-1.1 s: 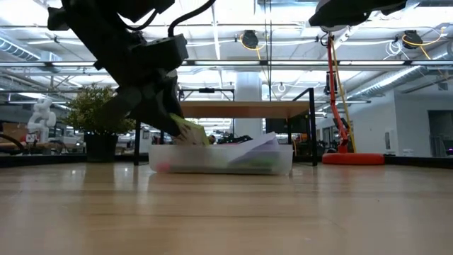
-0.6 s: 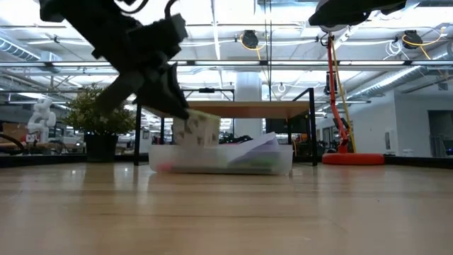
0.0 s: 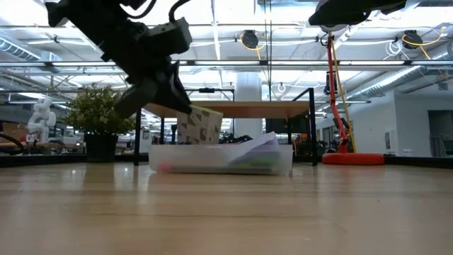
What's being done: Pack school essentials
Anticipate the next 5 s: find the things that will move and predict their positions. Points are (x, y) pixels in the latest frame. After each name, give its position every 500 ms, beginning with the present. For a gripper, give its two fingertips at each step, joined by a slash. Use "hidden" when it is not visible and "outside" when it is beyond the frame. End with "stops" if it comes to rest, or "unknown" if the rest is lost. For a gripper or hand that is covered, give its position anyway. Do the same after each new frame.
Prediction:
yellow sticky note pad: (199, 127) (193, 149) (194, 152) stops
robot's left gripper: (192, 107)/(192, 109) (190, 118)/(185, 127) (194, 113)/(189, 120) (181, 46)/(180, 44) (147, 37)/(146, 36) (125, 53)/(124, 53) (120, 62)/(120, 61) (113, 56)/(112, 55) (110, 51)/(110, 51) (110, 52)/(108, 51) (96, 44)/(95, 44)
robot's right gripper: (321, 15)/(312, 22) (321, 14)/(312, 22) (321, 14)/(312, 22) (328, 3)/(321, 9) (346, 32)/(345, 32) (351, 61)/(351, 61) (349, 72)/(349, 72) (353, 59)/(353, 59) (365, 48)/(365, 48) (365, 58)/(365, 58) (365, 58)/(365, 58)

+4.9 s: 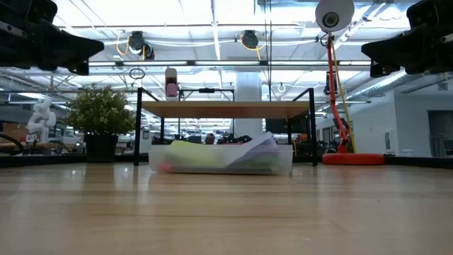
robot's left gripper: (102, 44)/(101, 44) (96, 48)/(96, 48) (101, 58)/(101, 57) (108, 63)/(108, 63) stops

